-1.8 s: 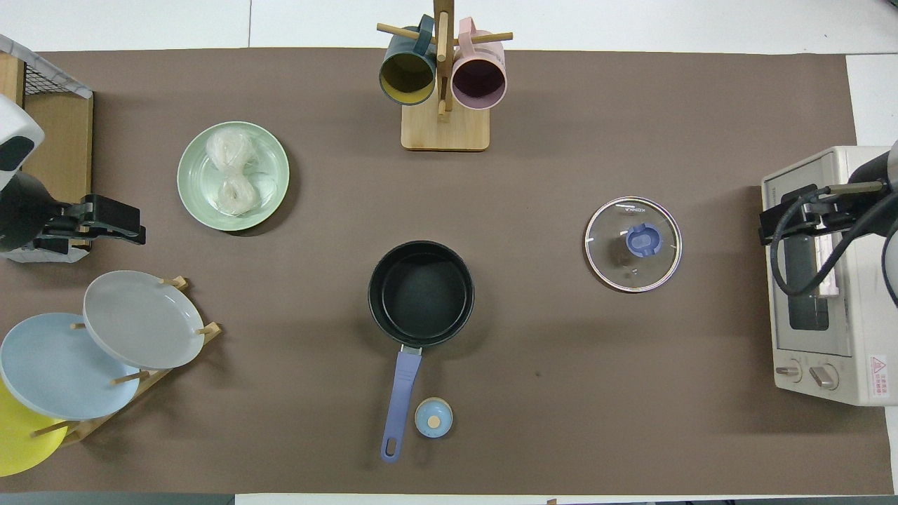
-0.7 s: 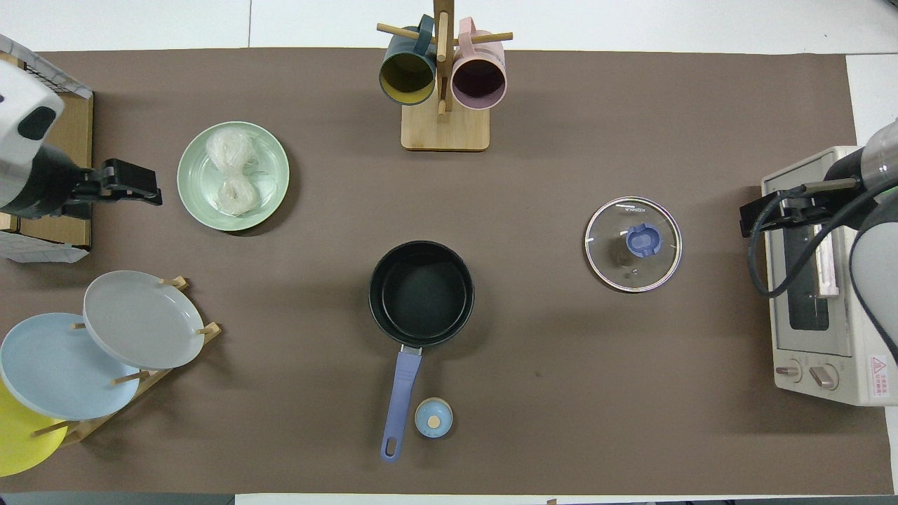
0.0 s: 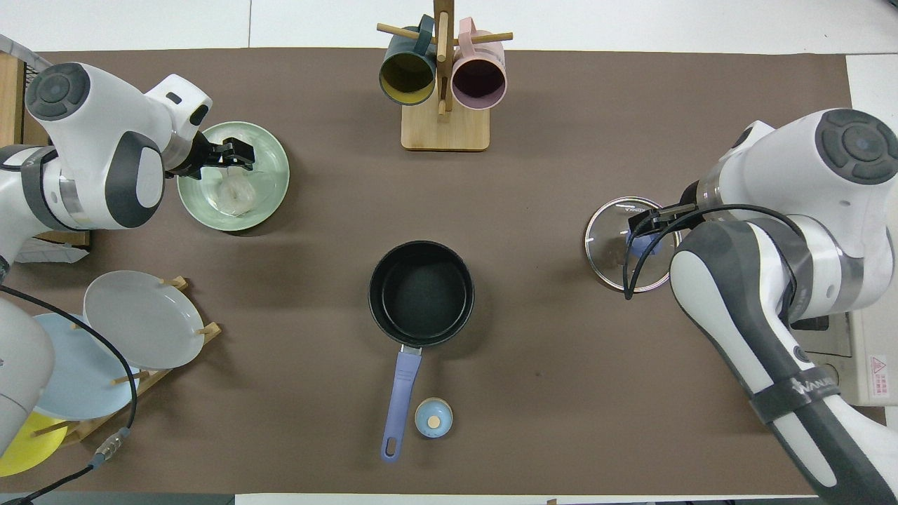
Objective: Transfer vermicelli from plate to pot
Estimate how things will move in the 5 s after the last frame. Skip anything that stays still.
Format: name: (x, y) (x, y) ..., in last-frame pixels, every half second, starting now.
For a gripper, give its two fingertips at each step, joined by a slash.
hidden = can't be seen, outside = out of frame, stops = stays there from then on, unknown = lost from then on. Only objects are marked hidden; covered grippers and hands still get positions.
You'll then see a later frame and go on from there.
white vermicelli bundle: (233, 171) (231, 173) (236, 176) (338, 241) (415, 298) (422, 305) (423, 299) (421, 298) (420, 297) hidden hidden
glass lid with blue knob: (633, 244) (633, 244) (633, 244) (633, 244) (628, 242) (615, 235) (593, 226) (537, 242) (474, 266) (432, 290) hidden
robot's left gripper: (245, 162)/(197, 171) (241, 167)/(213, 169) (230, 158)/(216, 160) (352, 215)/(336, 220) (423, 299)/(409, 302) (423, 292)/(410, 296) (432, 283)/(408, 288) (333, 240)/(266, 255) (163, 229)/(91, 236) (140, 228)/(67, 235) (140, 219)/(64, 224)
robot's right gripper: (698, 218)/(642, 228) (680, 232)/(630, 244) (669, 234)/(621, 245) (664, 234)/(623, 245) (658, 235)/(625, 244) (648, 224)/(615, 235) (620, 215)/(583, 227) (592, 220)/(552, 230) (502, 262)/(460, 266) (445, 296)/(405, 299) (443, 297)/(405, 299)

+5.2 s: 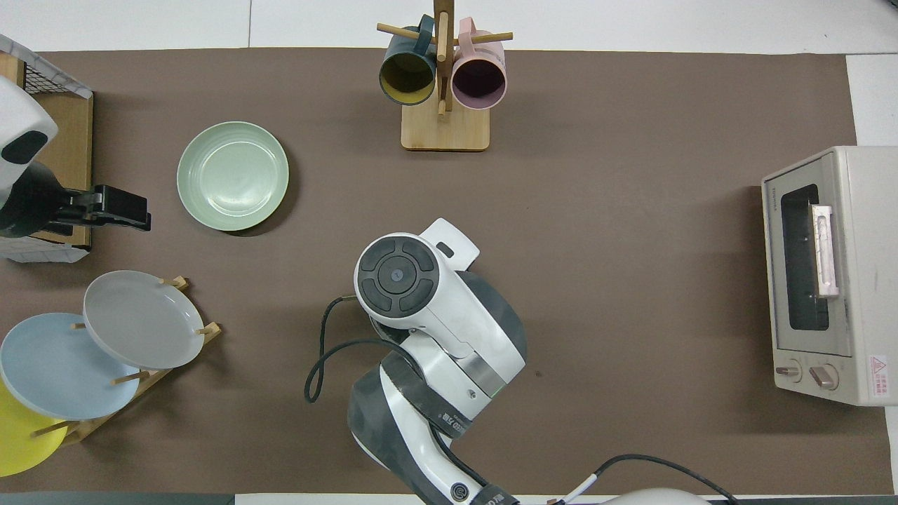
robot's left gripper: (142, 220)/(67, 225) (146, 218)/(72, 223) (153, 227)/(79, 231) (155, 230)/(82, 235) (150, 230)/(77, 236) (150, 230)/(77, 236) (144, 229)/(71, 235) stops
robot's right gripper: (443, 297)/(405, 299) (443, 295)/(404, 298) (455, 286)/(399, 291) (496, 256)/(436, 260) (553, 244)/(485, 248) (714, 226)/(635, 237) (788, 226)/(710, 233) (821, 232)/(743, 238) (861, 237)/(781, 241) (857, 232)/(778, 237) (850, 230)/(770, 237)

